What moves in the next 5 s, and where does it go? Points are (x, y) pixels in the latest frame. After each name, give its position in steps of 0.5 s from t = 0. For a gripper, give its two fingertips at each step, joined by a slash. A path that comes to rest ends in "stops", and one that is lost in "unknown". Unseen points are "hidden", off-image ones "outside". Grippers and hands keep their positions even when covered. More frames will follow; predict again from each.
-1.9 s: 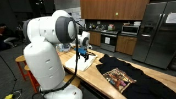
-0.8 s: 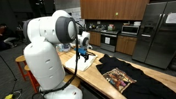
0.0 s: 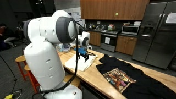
gripper: (85, 63)/(80, 60) (86, 62)/(81, 59) (88, 60)/(83, 58) (92, 59)/(87, 56) (94, 59)/(89, 56) (94, 59)/(89, 56) (94, 59)/(89, 56) (94, 59)/(89, 56) (95, 59)/(89, 57) (95, 59)/(90, 58) (96, 60)/(91, 58)

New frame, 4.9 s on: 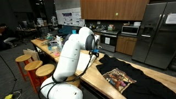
white cloth: (81, 62) (81, 62) (81, 62) (81, 62) (82, 62) (84, 61) (83, 61) (79, 60) (77, 60) (79, 60) (87, 61)
gripper: (96, 59)/(91, 58) (96, 60)/(91, 58) (95, 60)/(92, 59) (93, 60)/(93, 60) (94, 59)/(94, 59) (98, 57)/(97, 57) (93, 52)/(92, 52) (82, 50)/(81, 50) (80, 51)/(79, 51) (86, 51)/(86, 51) (96, 51)/(95, 51)

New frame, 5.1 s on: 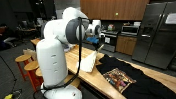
white cloth: (88, 61) (92, 61) (92, 60) (92, 58) (92, 56) (93, 57) (93, 58) (92, 59) stops
gripper: (97, 51)/(97, 51) (99, 51)/(99, 51) (91, 50)/(91, 51) (91, 52)/(90, 52) (93, 50)/(92, 50) (94, 51)/(93, 51) (95, 50)/(92, 50) (93, 49)/(90, 47) (91, 51)/(87, 50) (87, 54)/(82, 53) (86, 56)/(80, 56)

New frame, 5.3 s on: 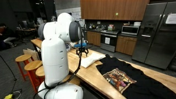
gripper: (87, 57)/(80, 58) (89, 59)/(82, 61) (89, 60)/(82, 62) (89, 62)/(83, 63) (89, 62)/(84, 63) (89, 62)/(85, 62) (90, 61)/(86, 62) (93, 59)/(88, 60) (90, 57)/(85, 58) (88, 57)/(83, 58) (91, 62)/(85, 63)

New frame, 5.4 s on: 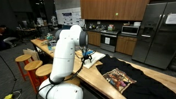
gripper: (91, 63)/(85, 65) (90, 62)/(84, 65) (88, 60)/(83, 63) (88, 60)/(83, 63) (88, 61)/(82, 63) (88, 61)/(82, 63) (87, 61)/(81, 63) (87, 62)/(81, 64) (87, 62)/(81, 64) stops

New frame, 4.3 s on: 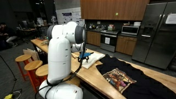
white cloth: (92, 59) (92, 59) (92, 59) (92, 59) (87, 59) (81, 59) (79, 57) (79, 53) (79, 50) (86, 48) (91, 49)
gripper: (87, 62)/(81, 64) (87, 63)/(81, 65) (87, 63)/(83, 64) (85, 63)/(84, 64) (81, 63)/(80, 63) (74, 62)/(74, 62) (72, 57)/(72, 58) (74, 51)/(73, 51) (75, 47)/(75, 47) (82, 41)/(81, 41) (88, 43)/(88, 43)

